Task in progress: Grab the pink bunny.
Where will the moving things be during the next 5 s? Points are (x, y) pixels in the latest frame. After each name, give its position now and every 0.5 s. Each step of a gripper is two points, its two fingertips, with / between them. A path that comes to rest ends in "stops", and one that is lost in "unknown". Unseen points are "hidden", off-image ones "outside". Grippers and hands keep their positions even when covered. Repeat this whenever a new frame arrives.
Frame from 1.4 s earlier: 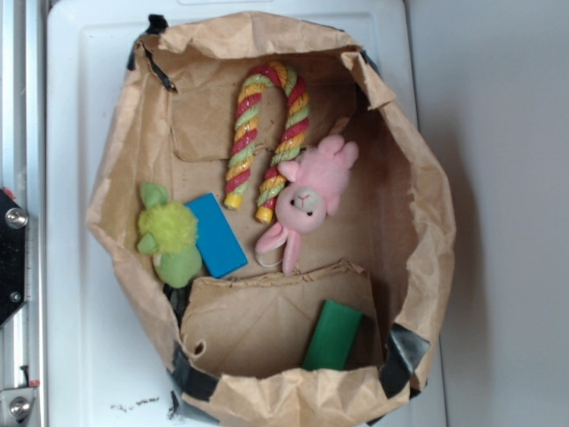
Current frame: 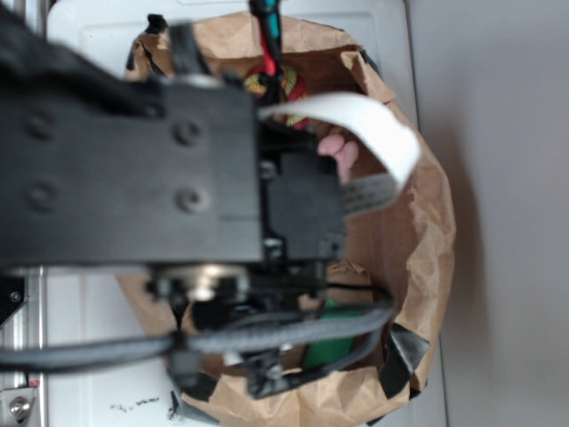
black robot gripper: (218, 178)/(262, 298) (238, 166)/(290, 281) (251, 158)/(307, 270) (253, 156)/(309, 267) (265, 156)/(318, 265) (310, 167)/(354, 263) (301, 160)/(346, 252) (293, 152)/(339, 241) (284, 144)/(331, 230) (293, 145)/(337, 225) (303, 147)/(344, 221)

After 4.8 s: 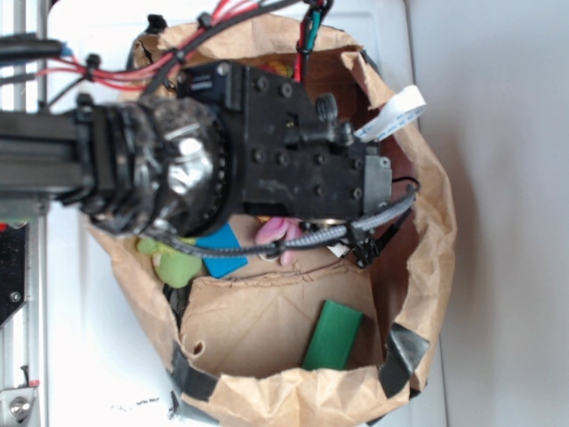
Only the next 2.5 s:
pink plush bunny: (310, 188) (318, 184) (328, 184) (334, 184) (313, 181) (283, 173)
black robot gripper: (298, 145)/(341, 222) (310, 150)/(349, 219) (323, 158)/(354, 210) (330, 165)/(356, 203) (307, 155)/(336, 198) (273, 135)/(308, 189)

